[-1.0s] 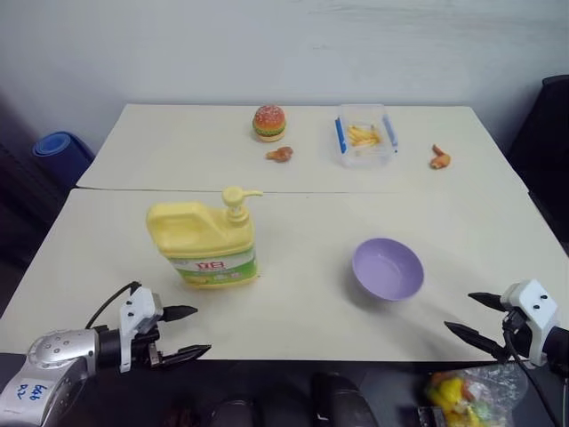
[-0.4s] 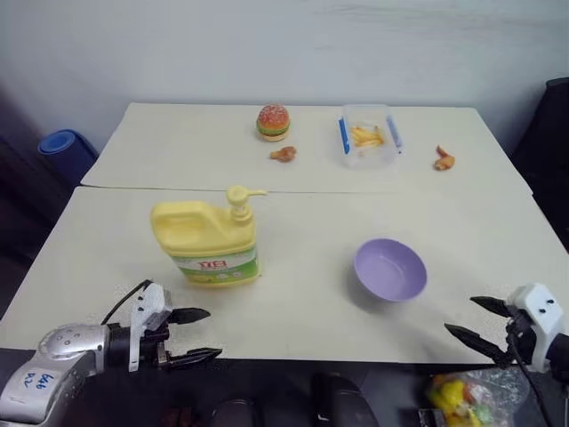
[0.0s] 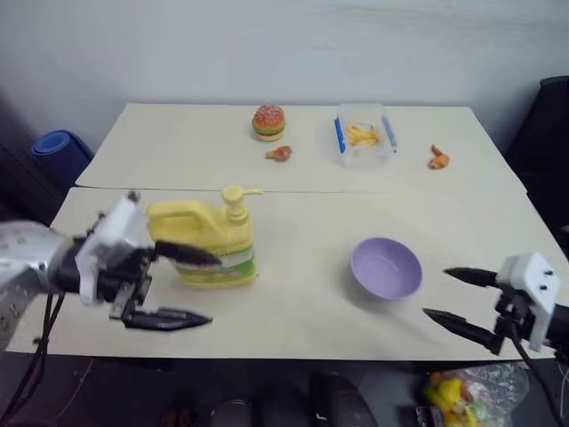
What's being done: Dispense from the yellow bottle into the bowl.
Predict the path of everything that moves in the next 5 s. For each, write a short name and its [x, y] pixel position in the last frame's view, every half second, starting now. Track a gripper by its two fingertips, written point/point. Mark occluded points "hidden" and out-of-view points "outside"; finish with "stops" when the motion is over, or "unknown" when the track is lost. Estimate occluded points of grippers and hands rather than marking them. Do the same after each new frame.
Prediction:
purple bowl: [388, 269] [388, 269] [388, 269] [390, 266] [364, 225] [306, 205] [293, 203] [286, 199] stops
left gripper: [222, 262]/[212, 319] [255, 245]/[230, 304] [257, 240]/[233, 300] [261, 236]/[239, 293] [231, 151]/[221, 201] [234, 158]/[233, 162] [238, 173]/[236, 177] [238, 179]/[236, 182] [241, 178]/[239, 182] [244, 178]/[242, 182] [245, 182]/[243, 185]
right gripper: [444, 270]/[422, 310] [382, 276]/[366, 310] [373, 280]/[364, 295] [373, 281]/[363, 289] [357, 246]/[346, 256] [311, 226]/[302, 240] [300, 227]/[294, 242] stops

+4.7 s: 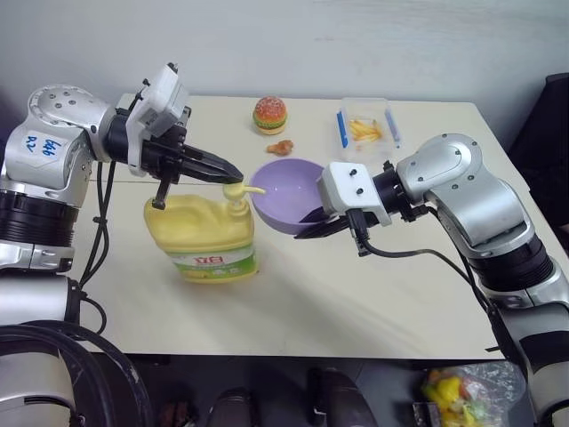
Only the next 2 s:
purple bowl: [290, 197] [289, 198] [288, 200] [289, 207] [301, 215]
left gripper: [244, 177]/[242, 181] [246, 185]/[243, 188] [248, 192]/[245, 196] [249, 180]/[245, 189] [236, 146]/[229, 172]
right gripper: [299, 222]/[293, 238] [298, 224]/[293, 240] [298, 226]/[293, 242] [298, 232]/[294, 248] [309, 239]/[304, 254]

